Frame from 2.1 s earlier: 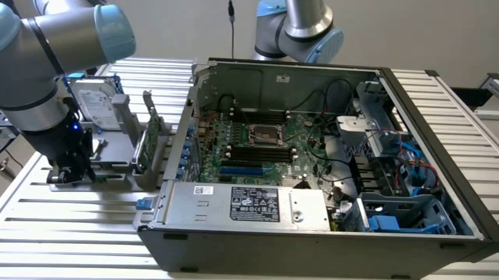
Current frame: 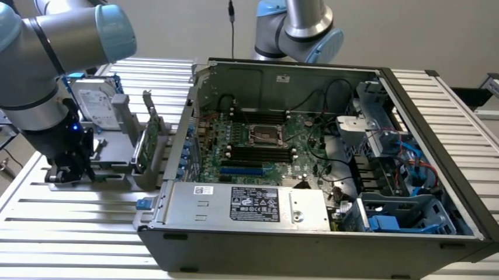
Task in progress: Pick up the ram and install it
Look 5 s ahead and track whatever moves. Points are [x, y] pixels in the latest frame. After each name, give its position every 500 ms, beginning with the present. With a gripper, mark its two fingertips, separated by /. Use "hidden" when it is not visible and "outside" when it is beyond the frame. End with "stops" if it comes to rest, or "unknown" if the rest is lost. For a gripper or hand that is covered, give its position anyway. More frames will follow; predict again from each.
green RAM stick: [87, 177] [84, 175] [80, 172] [75, 165] [74, 158] [76, 150] [78, 142] [85, 134] [93, 125] [105, 120] [118, 115]
gripper: [89, 180]/[88, 182] [88, 178]/[87, 180] [84, 174]/[84, 175] [80, 166]/[79, 168] [75, 159]/[74, 161] [74, 151]/[73, 153] [79, 143]/[78, 144] [87, 133]/[86, 135] [97, 125]/[96, 127] [108, 119]/[107, 120] [121, 114]/[120, 115]

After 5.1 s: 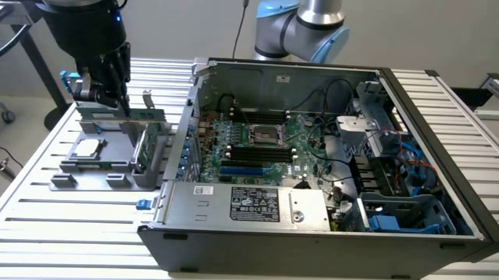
green RAM stick: [121, 114] [134, 113] [147, 111] [162, 111] [178, 110] [193, 110] [209, 110] [223, 110] [232, 110] [239, 110] [245, 109]
gripper: [123, 113]/[123, 115] [137, 110]/[137, 112] [152, 109]/[151, 111] [166, 109]/[166, 110] [181, 108]/[180, 110] [195, 108]/[195, 109] [209, 107]/[209, 109] [223, 108]/[223, 110] [237, 110]/[237, 112] [249, 113]/[249, 115] [253, 111]/[253, 113]

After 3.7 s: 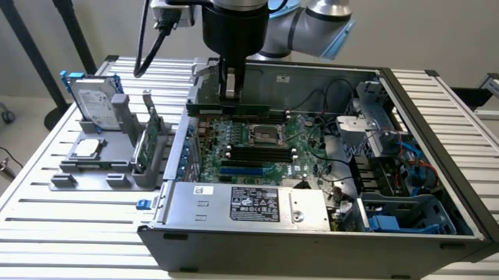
green RAM stick: [228, 110] [235, 110] [241, 109] [248, 109] [254, 108] [258, 108] [261, 108] [263, 108] [264, 111] [265, 114] [265, 117]
gripper: [229, 109]/[229, 110] [243, 112]/[243, 114] [251, 112]/[251, 114] [254, 111]/[254, 112] [257, 109]/[257, 110] [260, 107]/[260, 108] [262, 105]/[262, 107] [264, 108]/[264, 109] [266, 112]/[266, 113] [266, 115]/[266, 117] [266, 119]/[266, 120]

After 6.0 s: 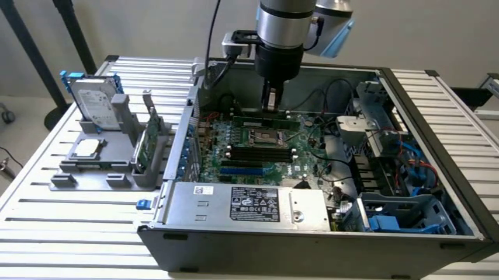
green RAM stick: [266, 124] [266, 127] [266, 131] [265, 135] [264, 138] [264, 142] [264, 145] stops
gripper: [268, 125]/[268, 126] [267, 128]/[267, 129] [266, 131]/[266, 132] [266, 135]/[266, 136] [266, 139]/[266, 141] [266, 143]/[266, 144] [265, 146]/[265, 147] stops

